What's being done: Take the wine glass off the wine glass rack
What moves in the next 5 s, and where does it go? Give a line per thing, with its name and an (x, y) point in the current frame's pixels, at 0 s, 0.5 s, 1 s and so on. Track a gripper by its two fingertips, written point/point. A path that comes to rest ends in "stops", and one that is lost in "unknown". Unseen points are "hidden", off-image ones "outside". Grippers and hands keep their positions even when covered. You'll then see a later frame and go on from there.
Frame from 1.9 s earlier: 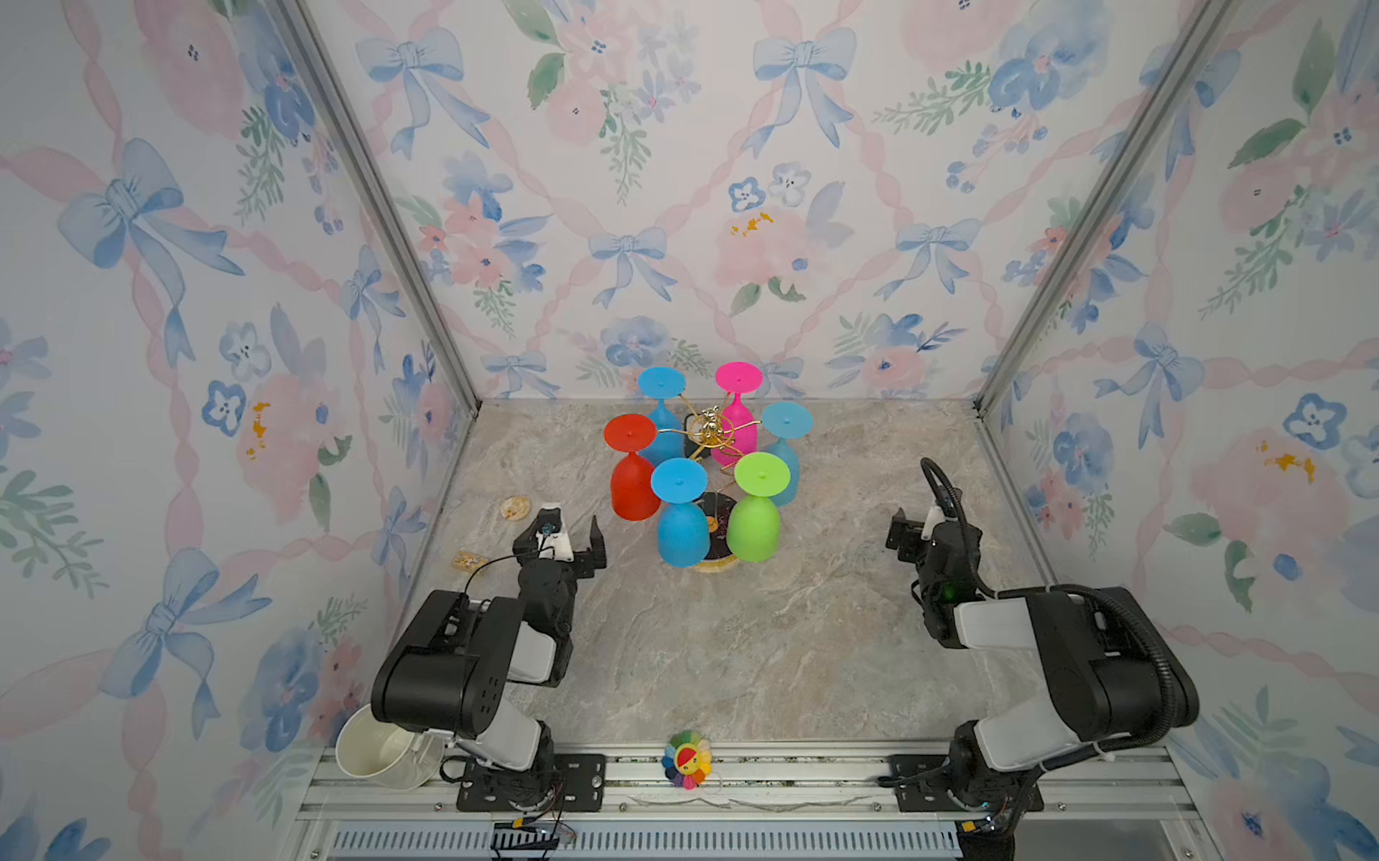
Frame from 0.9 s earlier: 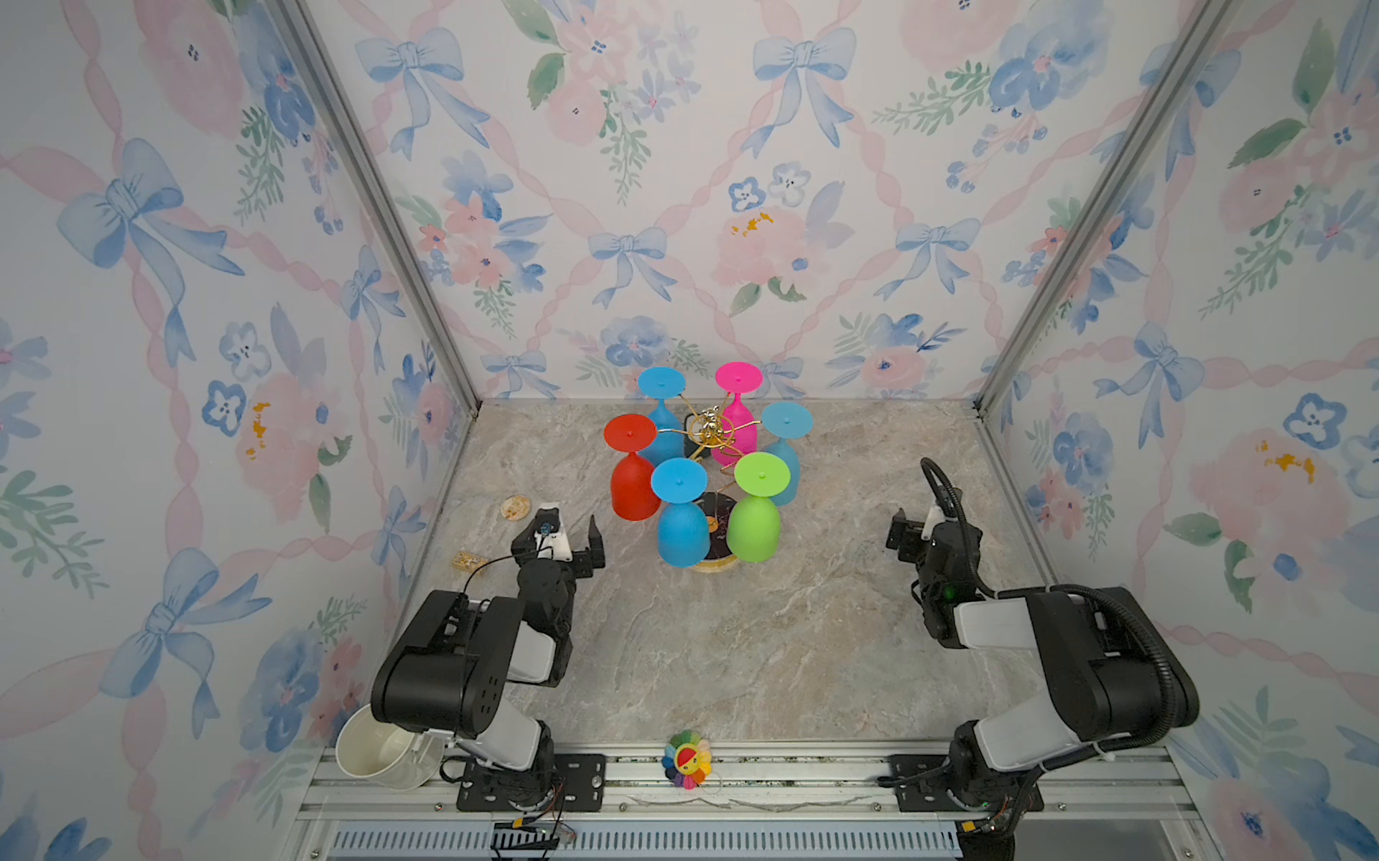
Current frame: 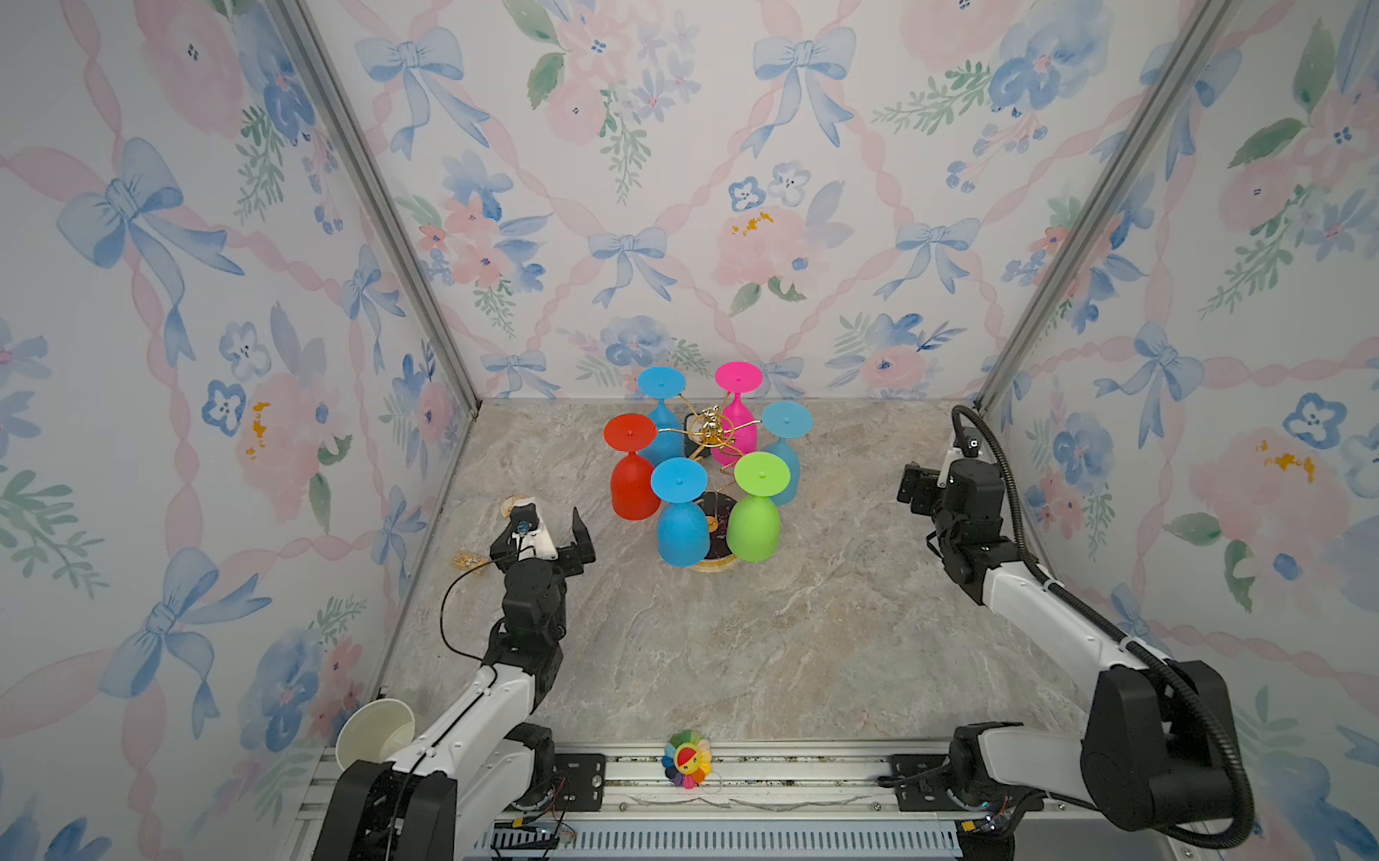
green wine glass: (756, 512) (756, 512) (756, 512) (756, 512) (756, 512) (756, 512) (756, 498) (755, 486) (743, 488) (736, 487) (731, 495)
robot's left gripper: (516, 522)/(575, 512) (516, 487)/(581, 476) (542, 488)/(607, 495) (545, 498)/(609, 506) stops
robot's right gripper: (912, 466)/(970, 475) (893, 475)/(941, 488) (846, 482)/(868, 496) (802, 479)/(812, 489) (782, 468)/(789, 477) (781, 468)/(782, 471) (783, 461)/(783, 462) (783, 451)/(783, 452) (771, 452)/(771, 453) (764, 451)/(764, 452) (748, 454)/(748, 455)

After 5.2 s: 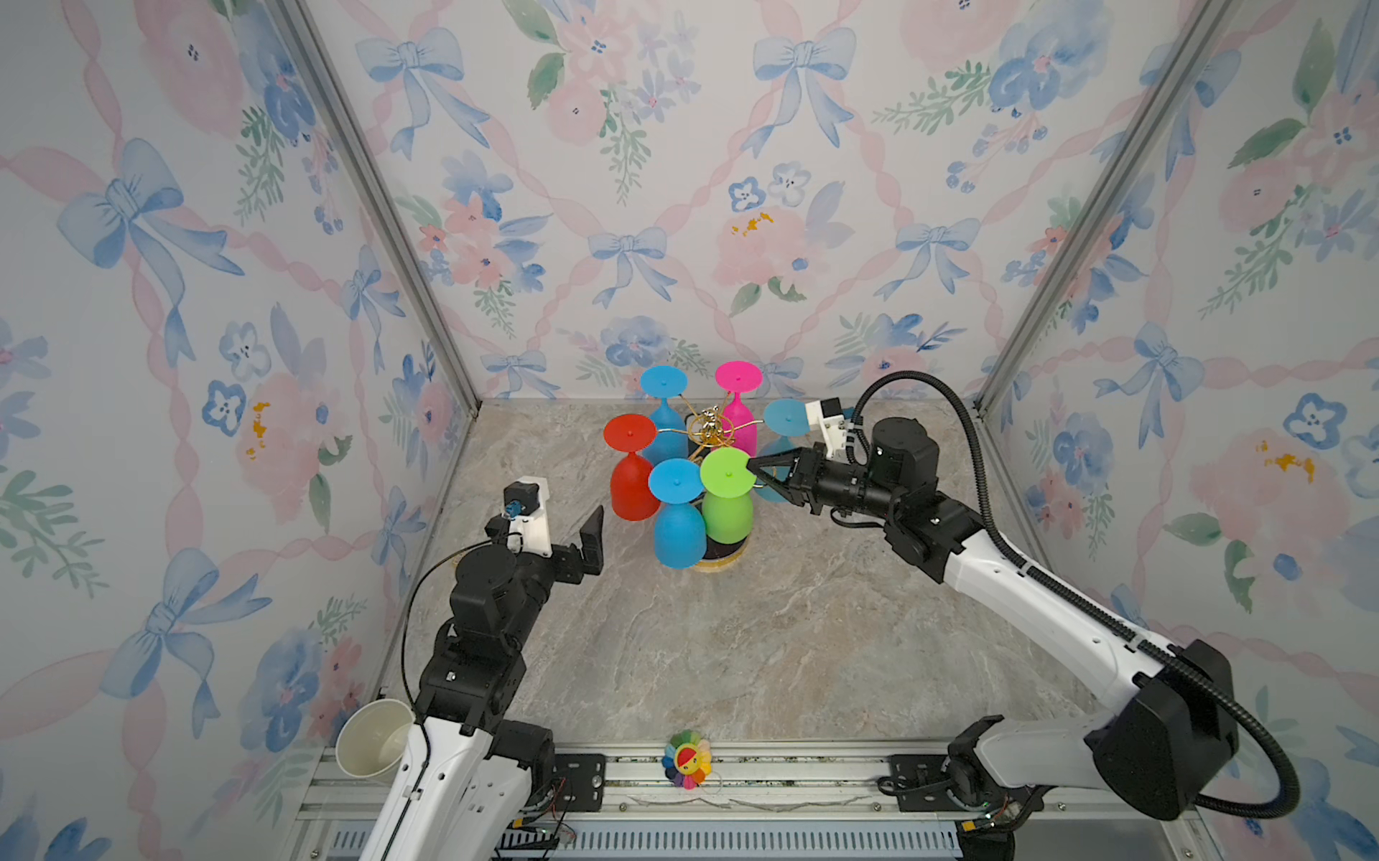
green wine glass: (728, 499) (743, 514) (772, 536) (801, 545) (812, 545) (817, 547) (812, 547) (814, 553) (816, 559) (820, 588) (817, 603)
robot's left gripper: (535, 502)/(600, 509) (539, 495)/(603, 504) (592, 490)/(641, 511) (676, 523)/(705, 550) (757, 559)/(777, 583) (785, 562)/(797, 578) (795, 567)/(802, 578) (799, 572)/(801, 574) (803, 579)/(803, 581) (804, 620)/(805, 622) (800, 665)/(800, 669)
robot's right gripper: (748, 464)/(749, 465) (764, 487)/(764, 487) (793, 524)/(794, 524) (820, 547)/(821, 546) (831, 559)/(831, 559) (832, 564)/(833, 563) (834, 563)/(835, 562) (838, 566)/(838, 565) (836, 571)/(842, 560) (879, 545)/(906, 528) (883, 517)/(925, 523)

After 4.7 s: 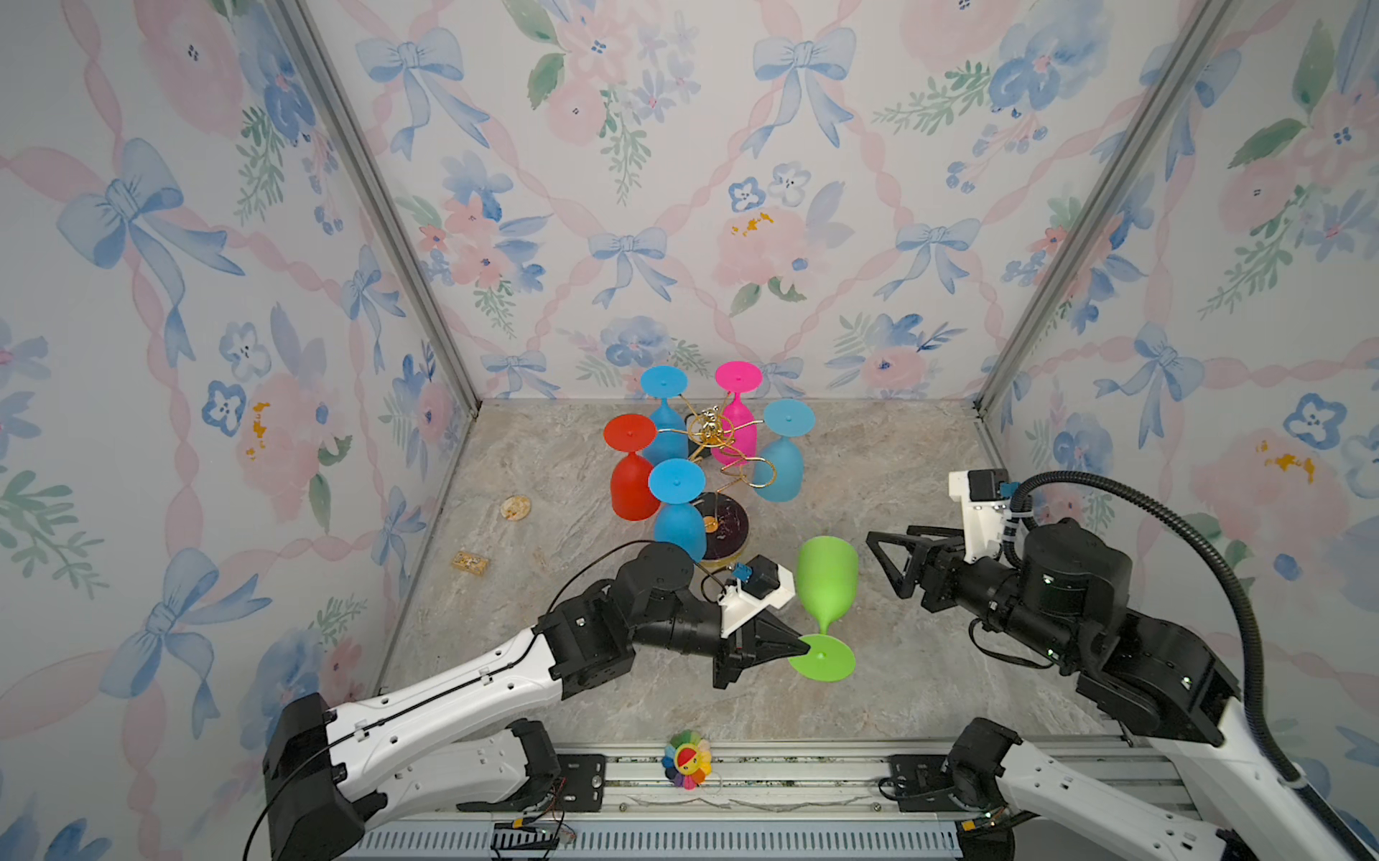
green wine glass: (825, 601) (811, 605) (802, 616) (775, 599) (759, 599) (751, 599) (750, 598) (750, 598) (747, 597) (766, 579) (812, 554)
robot's left gripper: (806, 645)/(806, 648) (794, 662)/(794, 665) (777, 680)/(777, 683) (747, 661)/(747, 663) (723, 655)/(722, 656) (713, 645)/(712, 646) (710, 645)/(709, 646) (709, 645)/(708, 646) (708, 644)/(707, 645) (719, 636)/(700, 652) (726, 601)/(733, 641)
robot's right gripper: (868, 535)/(907, 530) (878, 515)/(918, 524) (847, 525)/(881, 533) (831, 535)/(862, 542) (812, 546)/(841, 549) (791, 563)/(816, 563) (783, 566)/(799, 565) (782, 567)/(791, 566) (784, 567)/(787, 567) (791, 562)/(792, 561) (858, 538)/(859, 538)

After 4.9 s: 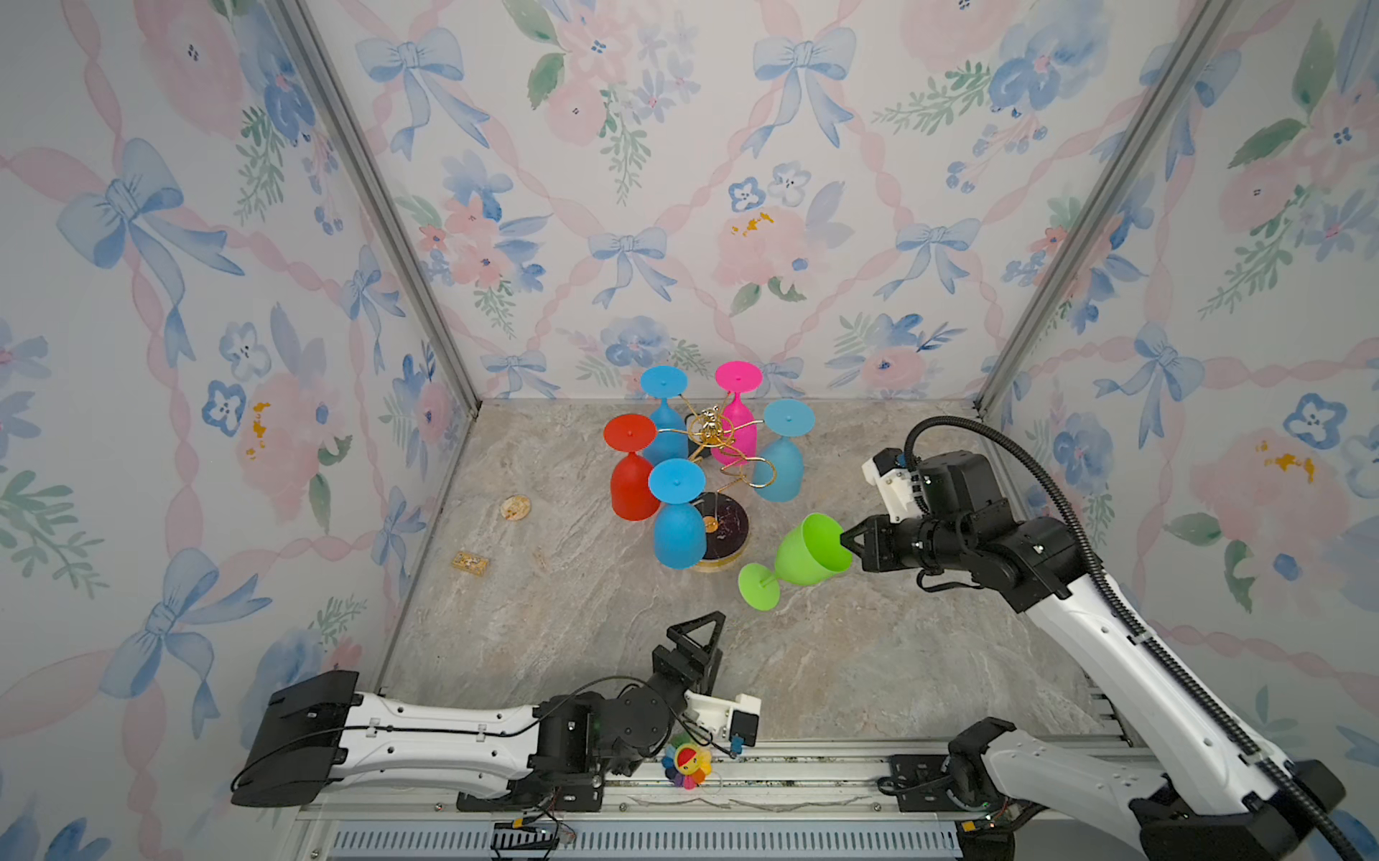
green wine glass: (799, 560) (862, 530) (877, 461) (850, 430) (828, 417) (818, 423) (810, 425) stops
robot's left gripper: (722, 615)/(719, 649) (712, 584)/(746, 631) (643, 556)/(696, 584) (601, 553)/(656, 566) (579, 544)/(636, 552) (580, 544)/(637, 552) (580, 544)/(637, 552) (579, 544)/(637, 552) (578, 544)/(637, 552) (569, 541)/(631, 547) (550, 532)/(609, 532)
robot's right gripper: (843, 539)/(844, 539) (903, 514)/(904, 514) (912, 445)/(913, 445) (873, 387)/(875, 388) (859, 400)/(860, 400) (838, 403)/(839, 403) (831, 406)/(837, 406) (824, 403)/(838, 404) (827, 387)/(854, 389) (836, 396)/(869, 407) (821, 405)/(837, 418)

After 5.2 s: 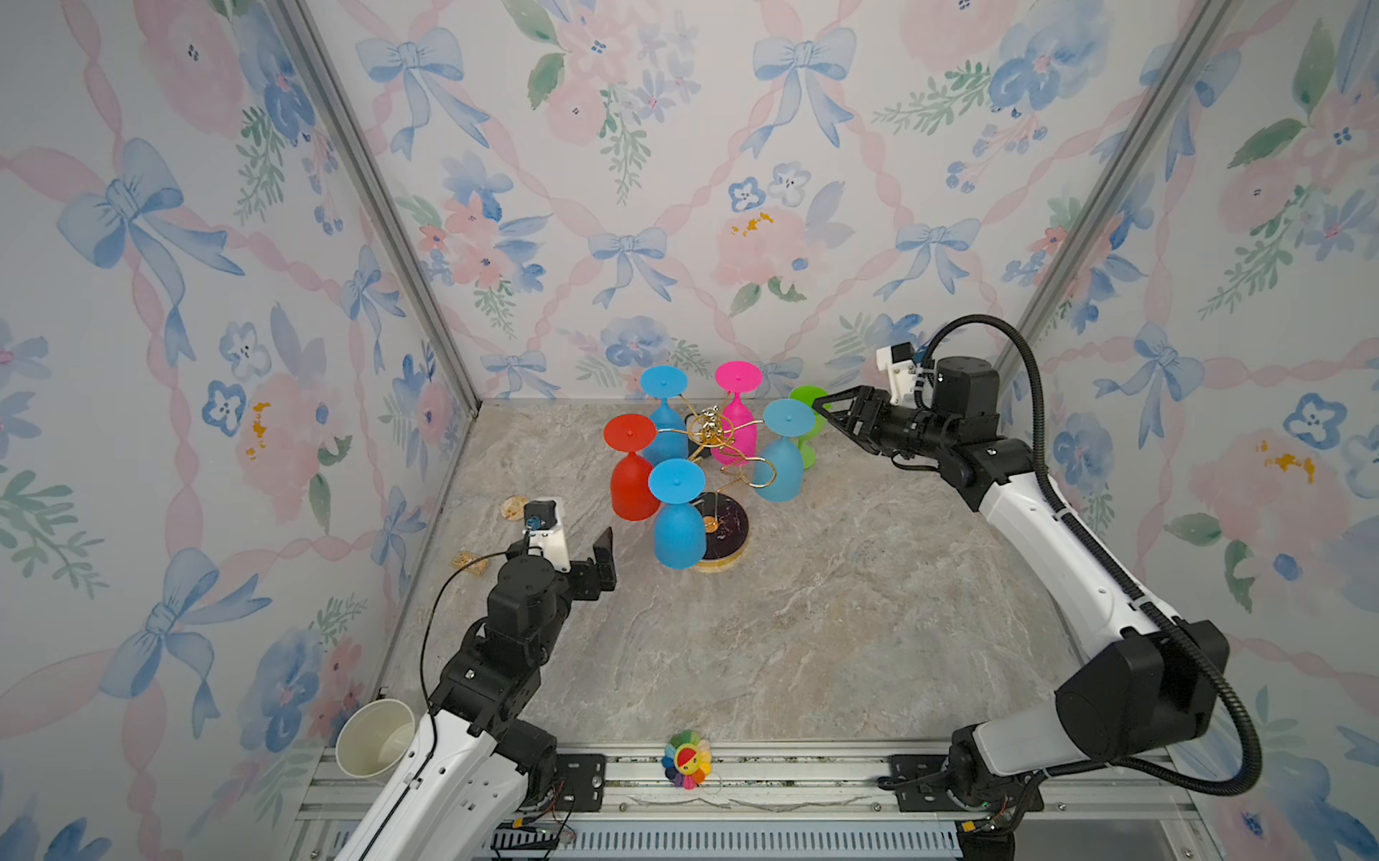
light blue wine glass: (782, 454) (782, 454) (782, 454) (785, 450) (789, 442) (783, 443) (777, 443) (772, 443) (777, 445) (814, 468) (823, 502)
robot's left gripper: (550, 531)/(609, 531) (547, 525)/(606, 525) (548, 525)/(607, 526) (548, 526)/(606, 527) (547, 526)/(605, 526) (547, 526)/(605, 526) (547, 526)/(606, 527) (548, 526)/(606, 527) (549, 526)/(607, 527) (560, 527)/(617, 530) (614, 529)/(655, 549)
robot's right gripper: (814, 403)/(828, 417) (805, 409)/(815, 420) (801, 415)/(806, 421) (802, 415)/(803, 418) (802, 413)/(803, 414) (797, 415)/(798, 416) (790, 414)/(791, 415) (783, 417)/(783, 418) (786, 422)/(786, 422) (820, 449)/(820, 449) (847, 493)/(848, 493)

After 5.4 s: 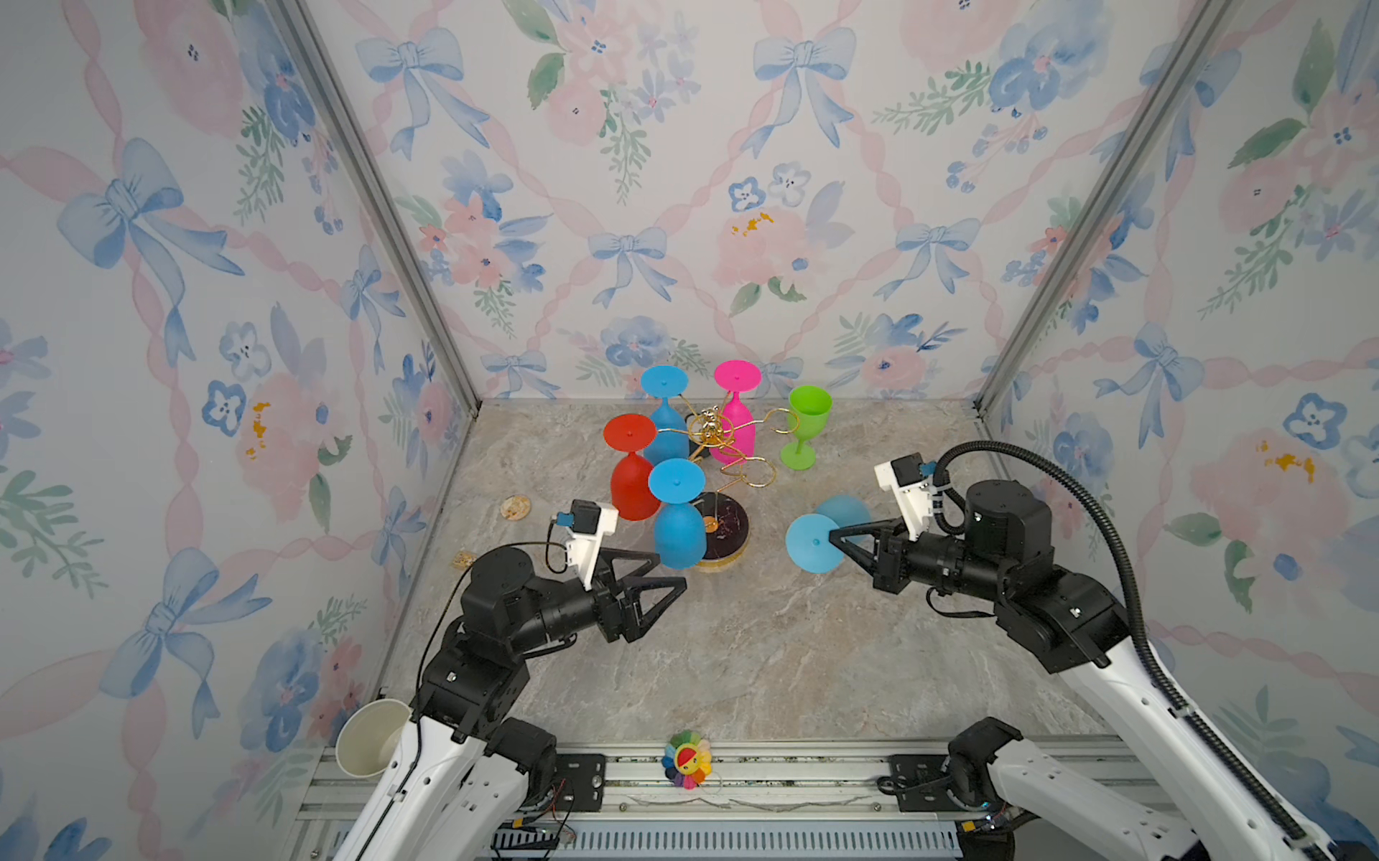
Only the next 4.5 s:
light blue wine glass: (830, 532) (813, 541) (796, 548) (780, 551) (772, 557) (775, 567) (777, 577) (794, 612) (785, 614) (755, 606)
robot's left gripper: (658, 559)/(684, 582) (728, 590)/(744, 612) (753, 584)/(764, 601) (760, 585)/(766, 594) (762, 589)/(763, 590) (761, 597)/(762, 598) (763, 624)/(763, 626) (780, 678)/(780, 681) (759, 679)/(759, 682) (720, 660)/(719, 662)
robot's right gripper: (831, 536)/(832, 535) (816, 562)/(817, 561) (804, 575)/(805, 574) (791, 581)/(791, 580) (789, 579)/(789, 578) (793, 586)/(807, 560) (848, 525)/(881, 516) (860, 514)/(891, 526) (841, 520)/(867, 533) (810, 541)/(835, 547)

